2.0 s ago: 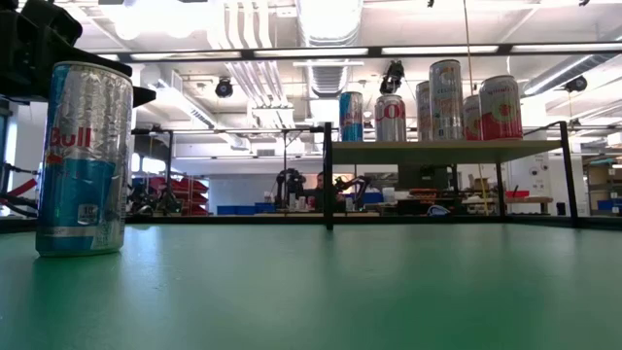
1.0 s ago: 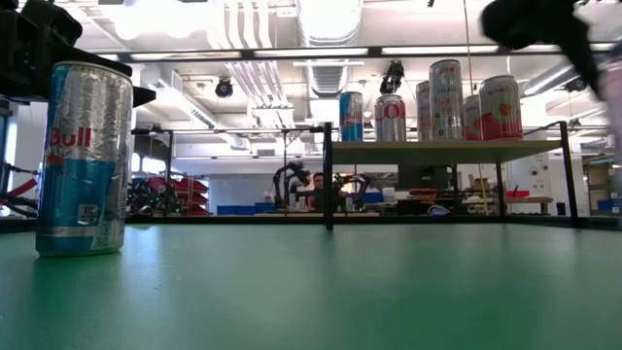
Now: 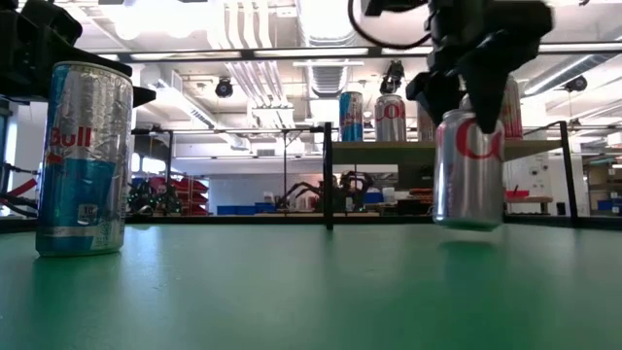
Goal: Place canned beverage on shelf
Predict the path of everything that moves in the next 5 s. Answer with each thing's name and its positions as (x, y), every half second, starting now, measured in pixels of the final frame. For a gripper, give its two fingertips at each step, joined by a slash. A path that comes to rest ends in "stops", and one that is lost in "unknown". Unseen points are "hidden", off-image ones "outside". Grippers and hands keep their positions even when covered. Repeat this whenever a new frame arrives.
silver Diet Coke can: (469, 169) (452, 176) (452, 183) (451, 185) (449, 185) (447, 186) stops
robot's right gripper: (446, 139)/(475, 125) (433, 150)/(451, 140) (436, 158)/(455, 150) (427, 159)/(456, 151) (415, 158)/(462, 155) (411, 157)/(468, 155) (420, 156)/(455, 157) (425, 159)/(449, 157) (424, 158)/(449, 157) (417, 155)/(456, 155) (415, 153)/(462, 152)

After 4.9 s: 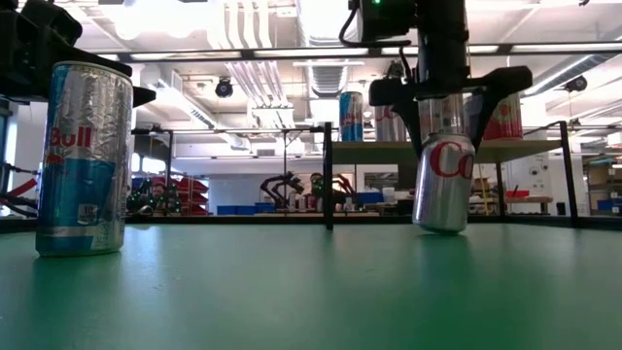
silver Diet Coke can: (444, 184) (468, 182) (471, 183) (470, 183) (470, 183) (470, 183) (468, 182) (465, 153) (450, 99) (415, 75) (409, 94)
robot's right gripper: (415, 153)/(462, 152) (437, 153)/(485, 148) (432, 154)/(486, 149) (424, 142)/(482, 141) (436, 137)/(496, 142) (435, 153)/(488, 164) (432, 155)/(481, 164) (432, 144)/(476, 153) (416, 66)/(463, 77) (392, 60)/(432, 66) (389, 82)/(427, 85)

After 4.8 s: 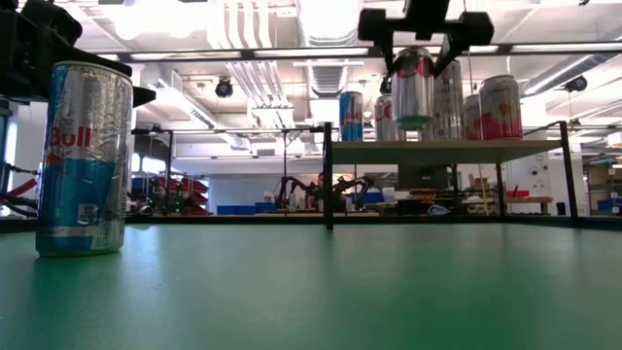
silver Diet Coke can: (413, 88) (405, 100) (403, 106) stops
robot's right gripper: (392, 74)/(431, 78) (385, 86)/(422, 89) (386, 94)/(422, 96) (383, 97)/(418, 99) (384, 99)/(419, 100) (384, 100)/(419, 101) (381, 101)/(421, 103) (380, 114)/(422, 115) (378, 128)/(428, 129) (349, 109)/(400, 119) (333, 64)/(381, 81)

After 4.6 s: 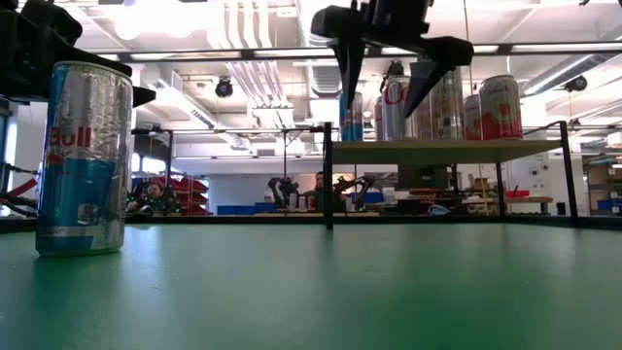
robot's right gripper: (346, 102)/(399, 114) (336, 53)/(382, 70) (359, 20)/(396, 50) (434, 39)/(449, 73) (470, 82)/(482, 112) (477, 88)/(487, 121) (479, 90)/(485, 122) (483, 83)/(482, 112) (484, 81)/(479, 108) (483, 87)/(478, 112) (483, 87)/(478, 112)

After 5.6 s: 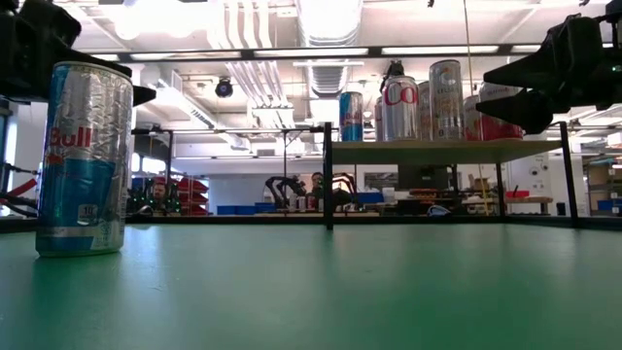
robot's left gripper: (155, 94)/(131, 73) (149, 33)/(124, 13) (154, 54)/(137, 15) (158, 83)/(152, 38) (164, 76)/(179, 33) (130, 87)/(177, 57) (98, 92)/(175, 76) (57, 92)/(156, 76) (57, 140)/(156, 115) (60, 157)/(152, 138) (71, 160)/(150, 142)

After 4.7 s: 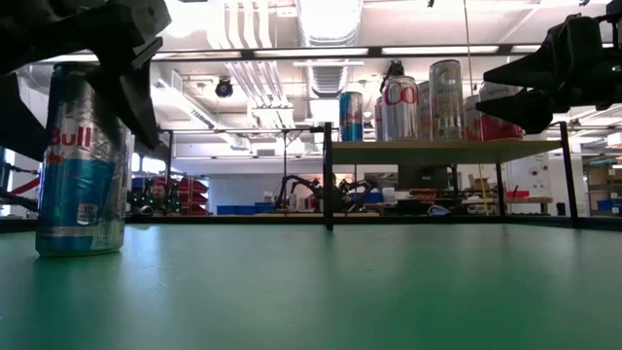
blue and silver Red Bull can: (86, 159) (86, 159) (98, 117) (195, 46) (291, 42) (339, 59) (361, 88) (361, 101) (357, 106) stops
robot's left gripper: (64, 165)/(154, 146) (85, 157)/(148, 143) (100, 117)/(139, 108) (201, 27)/(237, 10) (289, 24)/(322, 12) (328, 53)/(358, 44) (357, 83)/(383, 75) (355, 93)/(379, 86) (351, 101)/(373, 95) (349, 107)/(371, 102) (350, 109)/(374, 103)

